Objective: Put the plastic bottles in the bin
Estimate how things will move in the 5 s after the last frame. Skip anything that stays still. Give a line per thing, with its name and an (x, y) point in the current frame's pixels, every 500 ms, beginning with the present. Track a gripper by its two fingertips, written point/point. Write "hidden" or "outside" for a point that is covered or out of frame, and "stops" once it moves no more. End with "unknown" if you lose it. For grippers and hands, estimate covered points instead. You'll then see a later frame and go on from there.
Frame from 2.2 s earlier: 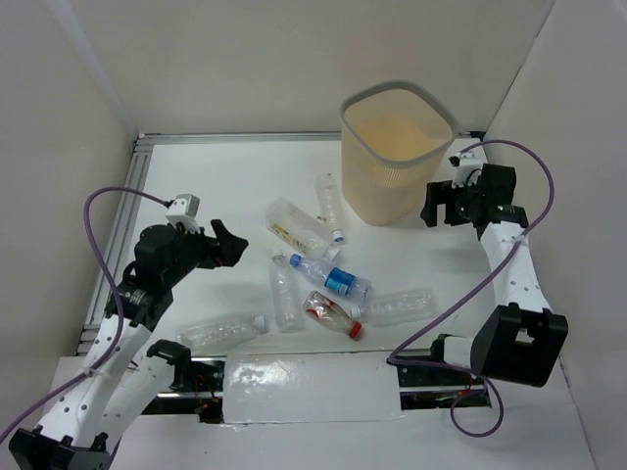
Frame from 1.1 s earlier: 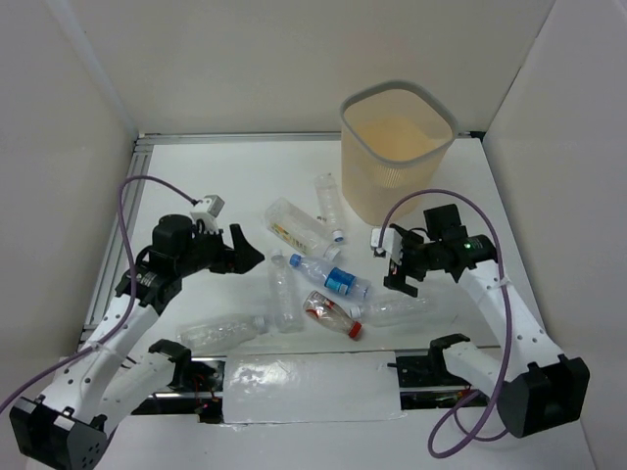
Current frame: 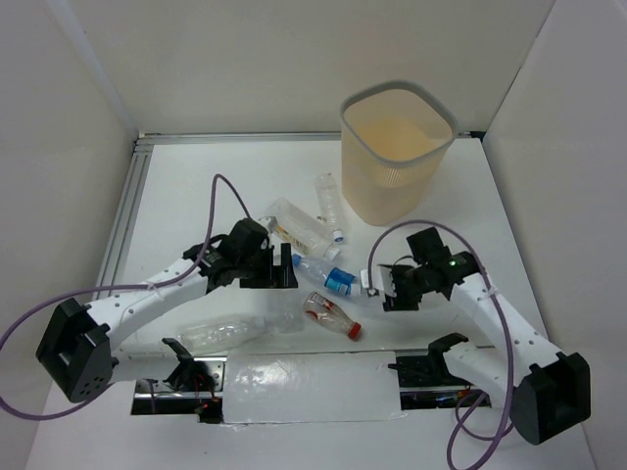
clear plastic bottle: (395, 307) (345, 185) (380, 101) hidden hidden hidden hidden hidden hidden hidden hidden
slim clear bottle with white cap: (285, 293) (285, 293) (285, 293) (283, 293) (316, 218) (356, 132) (363, 94) (401, 116) (388, 154) hidden hidden
blue-label bottle: (331, 277) (331, 277) (331, 277) (331, 277) (333, 278) (335, 280) (335, 280) (335, 280) (333, 280) (324, 275) (313, 218)
robot's left gripper: (267, 284)/(296, 284) (263, 279)/(294, 277) (261, 283)/(292, 281) (268, 295)/(296, 295) (288, 270)/(307, 271) (349, 145)/(369, 146) (367, 105)/(384, 103) (389, 123)/(417, 121) (310, 107)/(345, 110) (245, 256)/(279, 262) (241, 299)/(276, 306)
robot's right gripper: (390, 306)/(386, 284) (331, 197)/(336, 171) (357, 92)/(383, 69) (382, 114)/(399, 98) (369, 252)/(379, 225) (385, 266)/(397, 248) (393, 272)/(402, 259) (388, 278)/(406, 253) (358, 295)/(366, 270) (336, 302)/(345, 279) (331, 262)/(333, 253)

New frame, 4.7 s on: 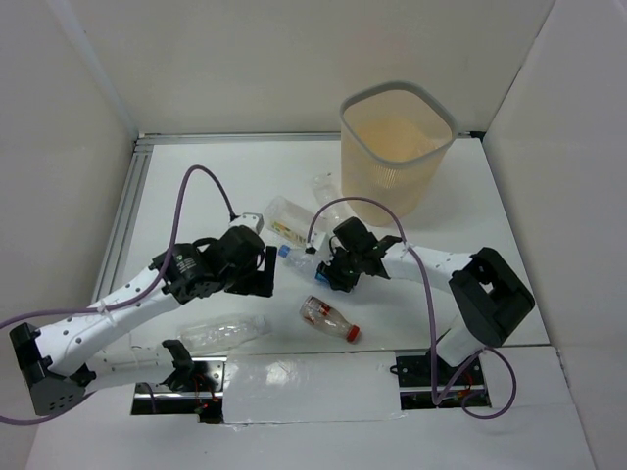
blue-label bottle: (318, 268) (308, 172) (370, 88) (402, 161) (390, 170) hidden hidden hidden hidden hidden hidden
small red-capped bottle: (329, 319) (333, 313) (333, 313) (333, 313) (335, 313) (341, 264) (349, 196) (362, 122) (389, 108) (397, 159) hidden
robot's left gripper: (236, 280)/(271, 285) (263, 310)/(296, 318) (304, 300)/(337, 298) (304, 316)/(336, 304) (314, 317)/(344, 302) (322, 316)/(345, 305) (339, 258)/(367, 253) (348, 115)/(376, 108) (374, 104)/(401, 100) (355, 99)/(390, 95) (219, 192)/(255, 191)
robot's right gripper: (332, 287)/(336, 278) (324, 195)/(328, 185) (369, 114)/(383, 106) (389, 120)/(416, 104) (381, 191)/(397, 166) (383, 223)/(393, 206) (395, 256)/(395, 256) (403, 269)/(403, 269) (399, 275)/(407, 263) (374, 284)/(383, 257) (328, 257)/(339, 230)

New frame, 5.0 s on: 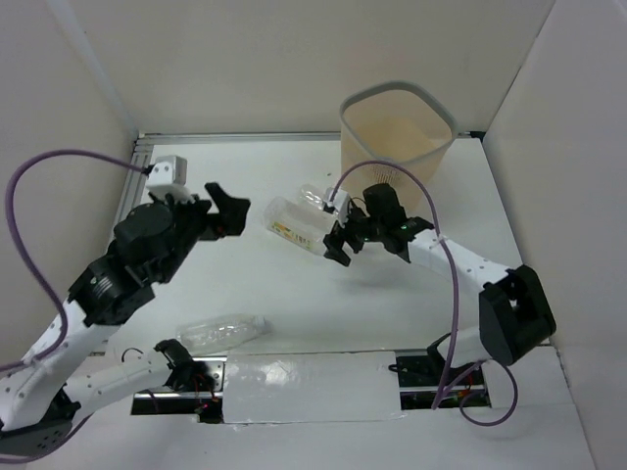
square yellow-label bottle: (303, 227) (303, 227) (303, 227) (302, 227) (298, 223) (284, 184) (333, 117) (402, 103) (402, 132) (402, 141) (402, 141)
large clear bottle with white cap: (222, 333) (222, 333) (222, 333) (222, 333) (222, 333) (222, 333) (222, 333) (222, 333) (222, 333) (222, 333) (195, 335)
robot's left gripper: (214, 201)/(250, 199) (205, 267)/(238, 262) (228, 282)/(262, 282) (227, 285)/(261, 285) (229, 291)/(262, 290) (240, 288)/(269, 288) (247, 286)/(275, 287) (257, 283)/(286, 284) (277, 269)/(309, 262) (248, 332)/(279, 309) (217, 345)/(247, 323)
robot's right gripper: (325, 254)/(337, 227) (318, 237)/(332, 215) (330, 254)/(342, 233) (332, 258)/(340, 243) (328, 253)/(334, 241) (310, 201)/(316, 187) (358, 141)/(369, 127) (426, 136)/(441, 123) (426, 147)/(450, 127) (347, 223)/(352, 199) (345, 268)/(350, 244)

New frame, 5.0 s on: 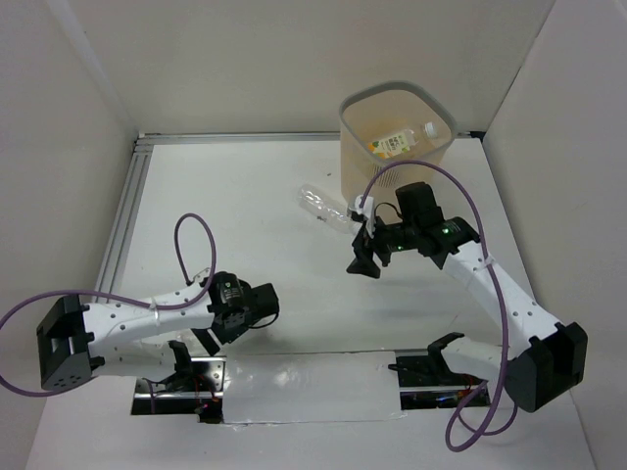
large clear bottle with white cap: (194, 335) (182, 333) (181, 332) stops
robot's left gripper: (217, 345)/(246, 323) (226, 329)/(249, 302) (226, 320)/(245, 292) (228, 323)/(243, 301) (231, 323)/(238, 312) (238, 317)/(240, 315) (248, 260)/(274, 233) (178, 250)/(202, 222) (168, 249)/(192, 227) (169, 257)/(193, 235) (171, 260)/(194, 238)
robot's right gripper: (347, 269)/(352, 245) (353, 272)/(359, 248) (356, 272)/(362, 249) (360, 269)/(366, 247) (363, 269)/(369, 247) (363, 270)/(369, 249) (349, 305)/(344, 272) (303, 313)/(290, 282) (247, 300)/(238, 271) (231, 315)/(219, 286) (226, 328)/(213, 301)

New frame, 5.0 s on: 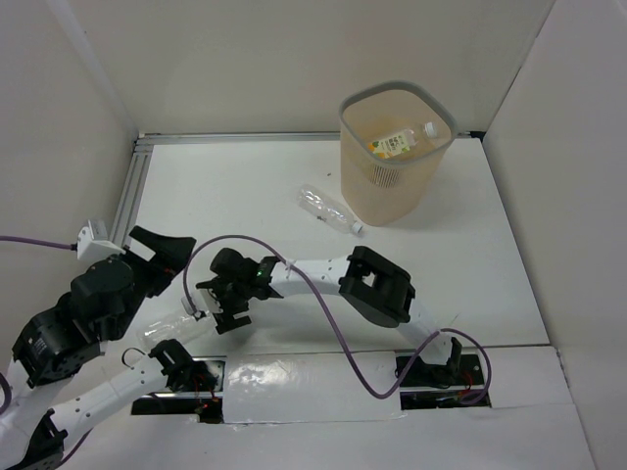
large clear bottle with white cap: (181, 328) (181, 329) (212, 245) (282, 126) (377, 75) (382, 104) (392, 135) (394, 141) stops
clear bottle with blue-white cap: (330, 210) (330, 210) (330, 210) (330, 210) (330, 210) (330, 210) (330, 210) (330, 210) (330, 210) (329, 210) (309, 217)
robot's left gripper: (171, 260)/(193, 238) (174, 260)/(196, 238) (194, 228)/(218, 223) (255, 211)/(275, 222) (294, 213)/(322, 214) (291, 205)/(318, 192) (309, 204)/(334, 187) (313, 222)/(334, 201) (319, 224)/(337, 201) (328, 222)/(339, 208) (304, 231)/(319, 218)
robot's right gripper: (227, 327)/(214, 301) (220, 316)/(216, 306) (247, 250)/(246, 238) (324, 134)/(331, 123) (395, 113)/(405, 104) (399, 133)/(419, 116) (433, 130)/(433, 130) (415, 196)/(416, 196) (412, 213)/(412, 212) (405, 229)/(412, 217) (398, 260)/(407, 241)

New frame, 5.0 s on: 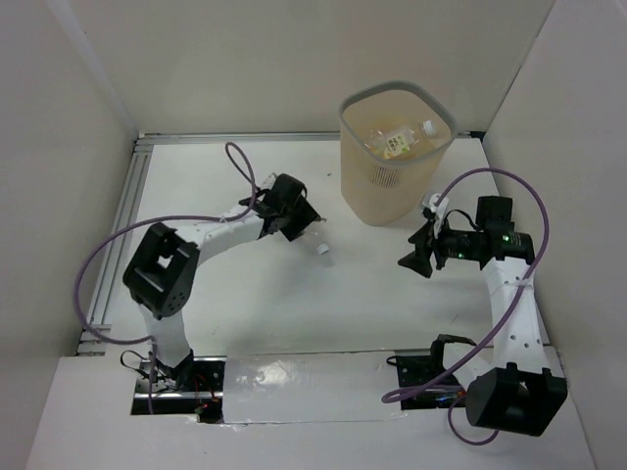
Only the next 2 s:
clear bottle with blue-white cap: (308, 221) (340, 118) (381, 93) (405, 123) (423, 128)
robot's left gripper: (304, 231)/(319, 218) (338, 117)/(353, 110) (381, 103)/(396, 96) (380, 105)/(403, 95) (355, 108)/(383, 108)
robot's right gripper: (398, 260)/(407, 241) (400, 263)/(400, 262) (401, 268)/(404, 262) (398, 276)/(410, 254) (398, 266)/(418, 244)

